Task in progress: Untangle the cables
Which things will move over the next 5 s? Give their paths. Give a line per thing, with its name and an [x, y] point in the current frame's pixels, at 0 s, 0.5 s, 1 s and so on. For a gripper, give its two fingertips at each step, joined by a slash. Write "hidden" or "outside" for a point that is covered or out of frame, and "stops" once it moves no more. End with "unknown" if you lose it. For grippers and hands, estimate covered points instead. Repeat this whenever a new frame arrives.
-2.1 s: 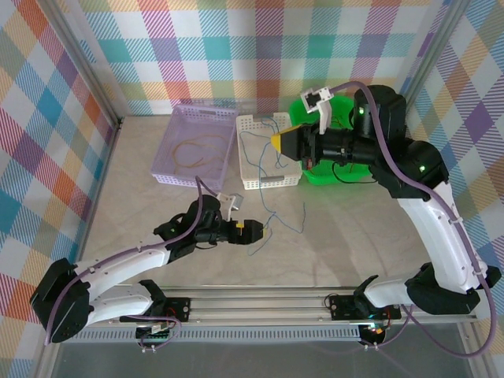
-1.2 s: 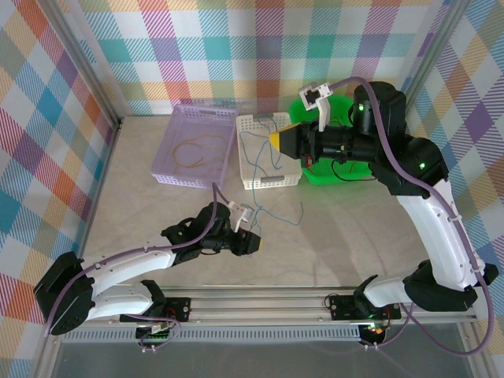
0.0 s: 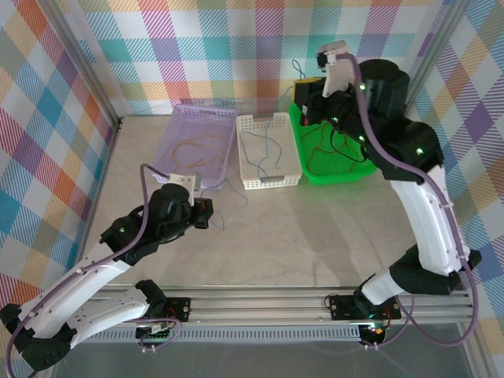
blue cable: [276, 117] [268, 124] [266, 140] [258, 154] [261, 158] [263, 152] stops
blue cable: [223, 200] [201, 212] [204, 214] [206, 213] [207, 213] [208, 213] [209, 213] [209, 212] [208, 208] [211, 187] [250, 150]
robot's left gripper: [210, 202]/[210, 202] [189, 208]/[189, 208] [186, 211]/[187, 211] [188, 211]/[188, 211] [189, 210]/[189, 210] [190, 211]/[190, 211] [190, 210]/[190, 211] [190, 211]/[190, 211] [191, 209]/[192, 209] [195, 174]/[195, 174] [236, 135]/[236, 135]
robot's right gripper: [296, 84]/[296, 84] [280, 88]/[280, 88] [272, 112]/[272, 112] [264, 141]/[264, 141] [271, 154]/[271, 154] [270, 150]/[275, 151] [267, 129]/[285, 131] [296, 145]/[324, 145] [332, 193]/[363, 193] [349, 214]/[379, 216] [349, 214]/[379, 216]

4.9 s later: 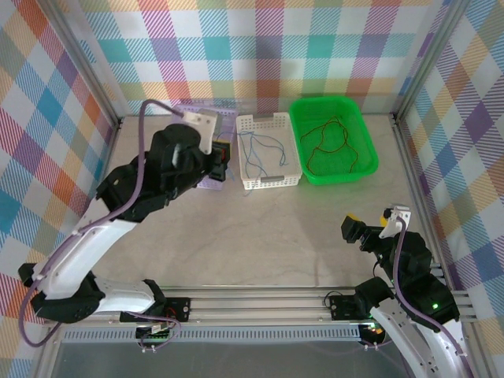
blue cable: [241, 156] [287, 128] [288, 129] [283, 134] [277, 140] [271, 146] [270, 149] [269, 151] [269, 159] stops
robot's left gripper: [227, 145]/[227, 145] [274, 100]/[274, 100] [285, 93]/[285, 93] [279, 97]/[279, 97] [264, 118]/[264, 118] [250, 141]/[250, 141] [250, 147]/[253, 147] [242, 150]/[260, 148] [238, 125]/[262, 121] [228, 133]/[256, 129] [200, 147]/[231, 141]

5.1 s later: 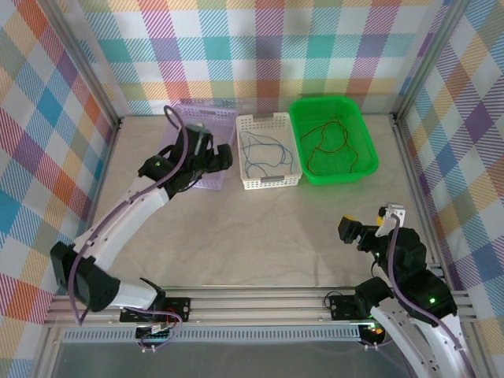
robot's left gripper: [194, 158]/[224, 153] [156, 188]/[189, 182] [152, 201]/[184, 196] [149, 205]/[181, 199] [148, 210]/[179, 202] [149, 211]/[179, 204] [155, 203]/[184, 201] [159, 197]/[187, 194] [159, 187]/[186, 184] stops
robot's right gripper: [345, 215]/[375, 217] [336, 215]/[367, 217] [337, 198]/[369, 201] [346, 187]/[376, 193] [334, 185]/[361, 185] [338, 181]/[365, 183] stops

